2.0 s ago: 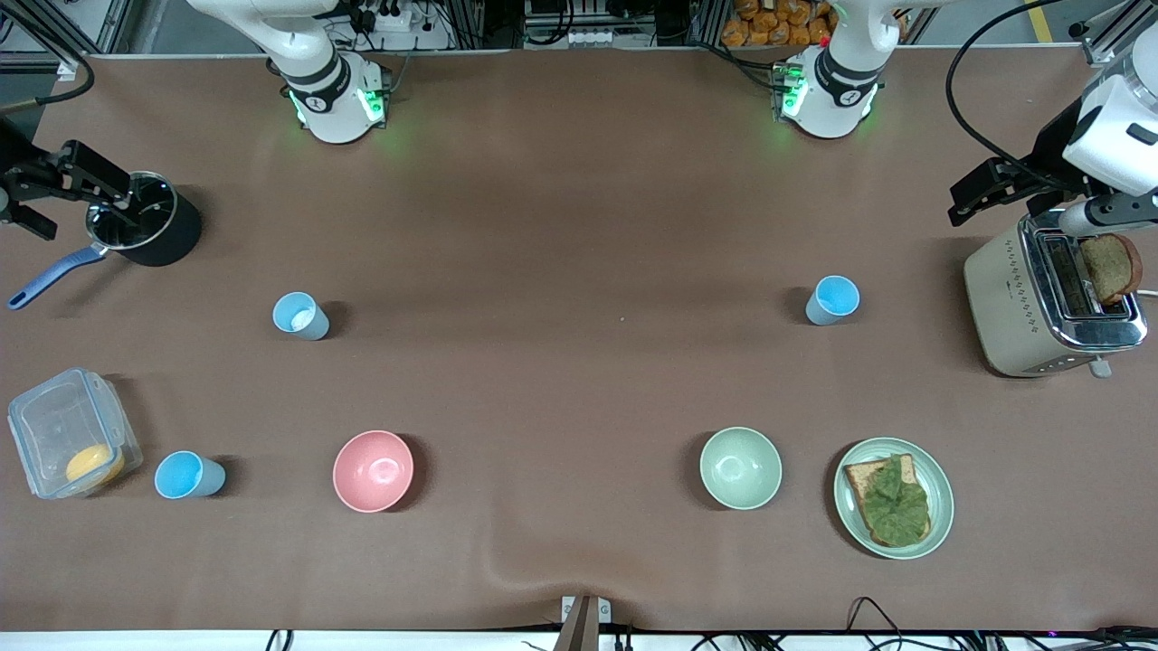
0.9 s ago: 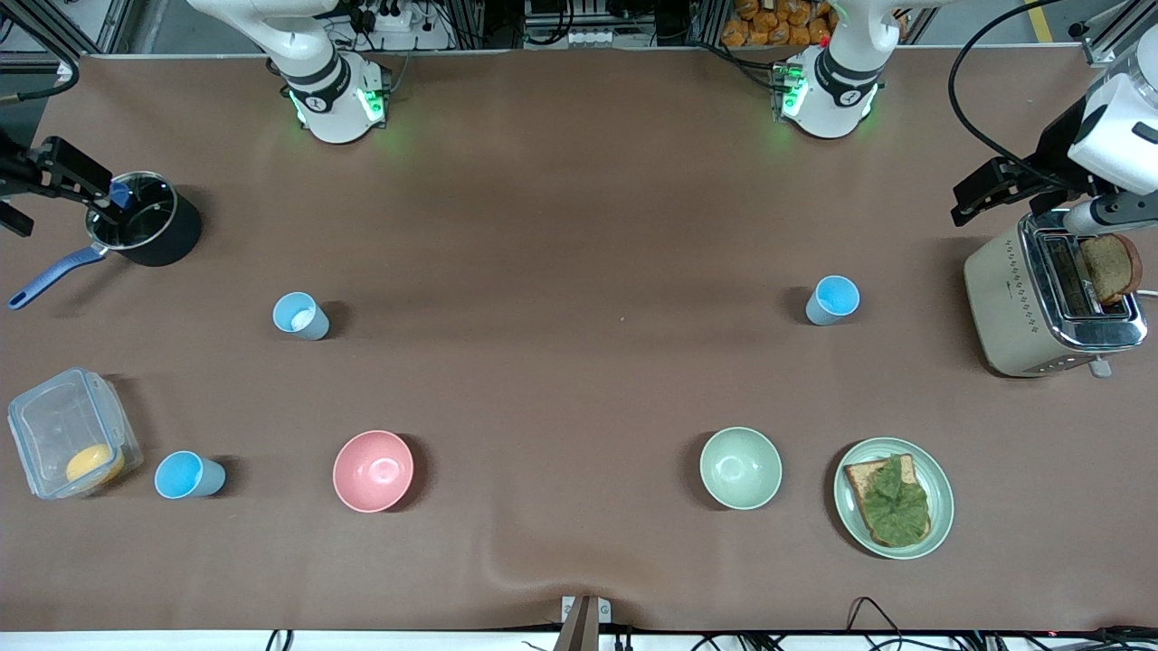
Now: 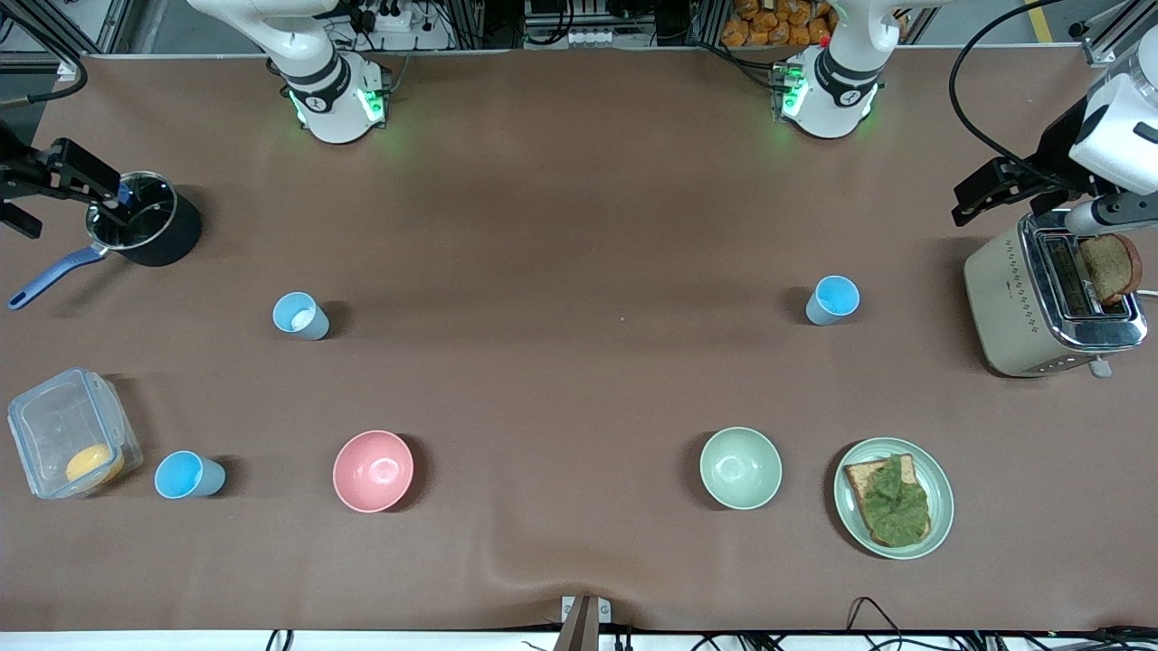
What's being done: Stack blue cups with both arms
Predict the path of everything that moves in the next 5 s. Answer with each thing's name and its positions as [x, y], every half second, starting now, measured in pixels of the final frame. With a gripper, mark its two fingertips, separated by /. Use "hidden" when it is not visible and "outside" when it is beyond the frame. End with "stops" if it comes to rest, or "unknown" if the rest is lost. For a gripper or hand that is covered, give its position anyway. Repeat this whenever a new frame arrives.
pale blue cup: [300, 316] [300, 316] [300, 316] [300, 316] [300, 316] [300, 316] [300, 316] [300, 316] [330, 322] [398, 319] [496, 298]
robot's left gripper: [959, 220]/[1031, 211] [959, 220]/[1031, 211] [959, 220]/[1031, 211] [970, 221]/[1042, 210] [987, 221]/[1059, 209] [982, 221]/[1054, 209] stops
robot's right gripper: [43, 230]/[124, 218] [43, 230]/[124, 218] [40, 231]/[121, 219] [55, 238]/[133, 227] [100, 289]/[165, 283] [191, 311]/[243, 305] [230, 316]/[273, 306] [259, 319]/[285, 312] [291, 321]/[292, 321] [385, 324]/[386, 324] [481, 296]/[482, 296]

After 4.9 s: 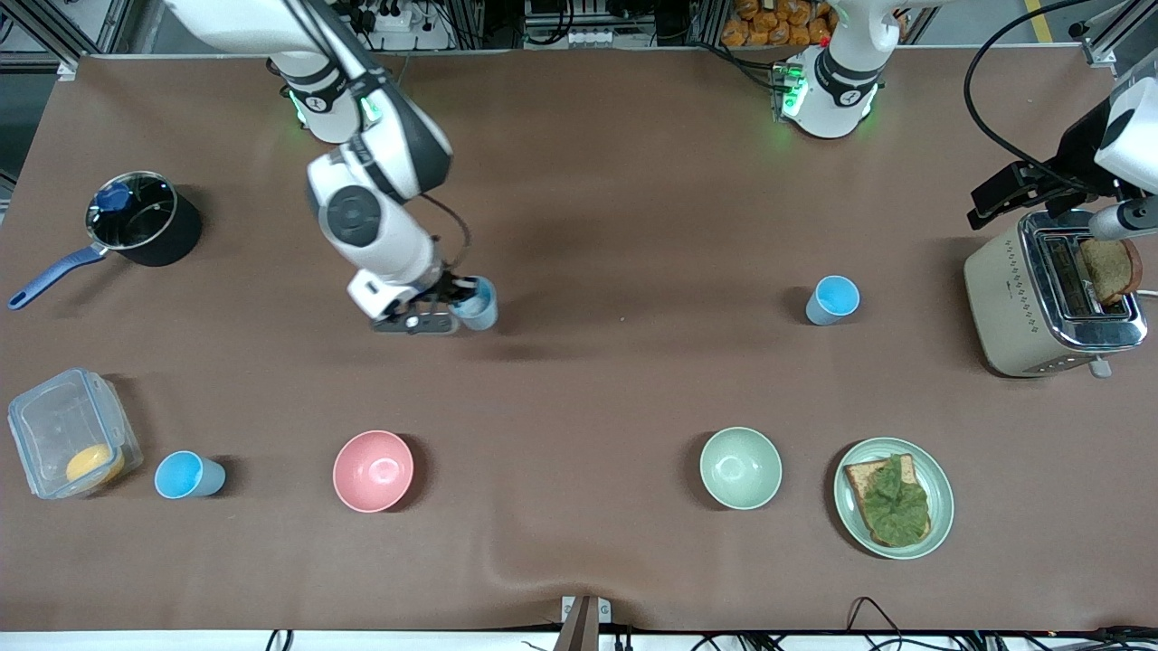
pale blue cup: [474, 302] [550, 289] [575, 288] stops
robot's left gripper: [975, 224]/[1046, 212] [973, 225]/[1044, 214] [969, 229]/[1040, 218] [966, 230]/[1037, 219] [921, 254]/[987, 246] [848, 275]/[909, 272] [810, 282]/[863, 281] [792, 274]/[841, 273] [786, 283]/[833, 282] [790, 287]/[825, 289] [818, 285]/[820, 285]
robot's right gripper: [455, 302]/[456, 302] [533, 285]/[534, 285] [558, 284]/[561, 284] [540, 285]/[577, 290] [422, 260]/[480, 270] [260, 245]/[331, 244] [149, 239]/[224, 233] [123, 244]/[200, 235] [78, 244]/[155, 236] [70, 242]/[147, 234] [68, 240]/[146, 231]

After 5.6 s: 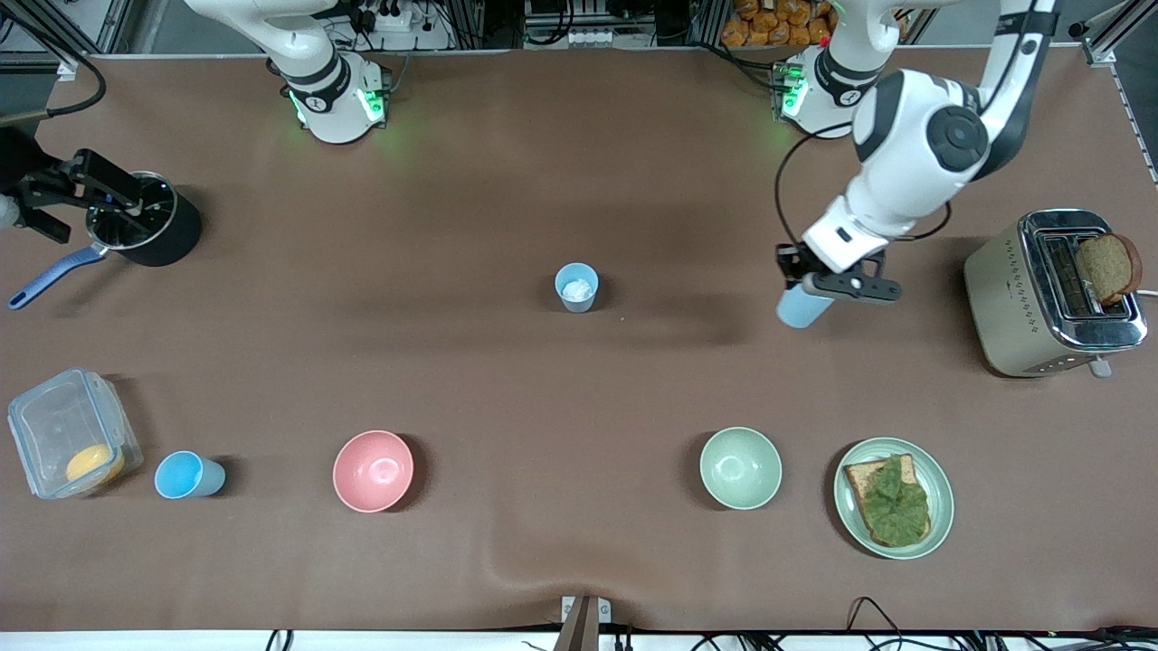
bright blue cup: [805, 300] [718, 279] [642, 264] [591, 276] [582, 271] [581, 269] [578, 273] stops
robot's left gripper: [789, 286]/[792, 286] [693, 262]/[695, 262] [627, 248]/[630, 249] [582, 270]/[585, 269] [556, 261]/[558, 261] [558, 264]/[561, 264] [554, 259]/[557, 259] [545, 263]/[569, 259] [569, 298]/[622, 285] [693, 302]/[751, 291] [837, 260]/[901, 256]

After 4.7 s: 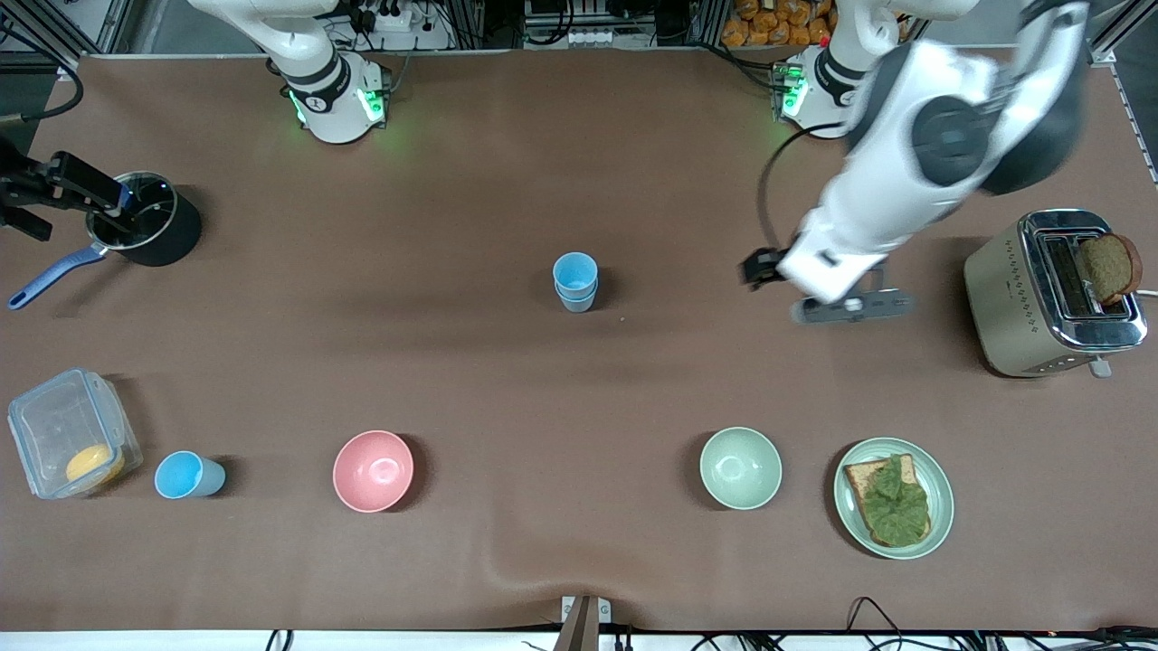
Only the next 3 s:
robot's left gripper: [753, 286]/[814, 280] [882, 242]/[949, 238] [971, 203]/[1043, 201] [962, 198]/[1034, 197] [973, 199]/[1047, 196] stops

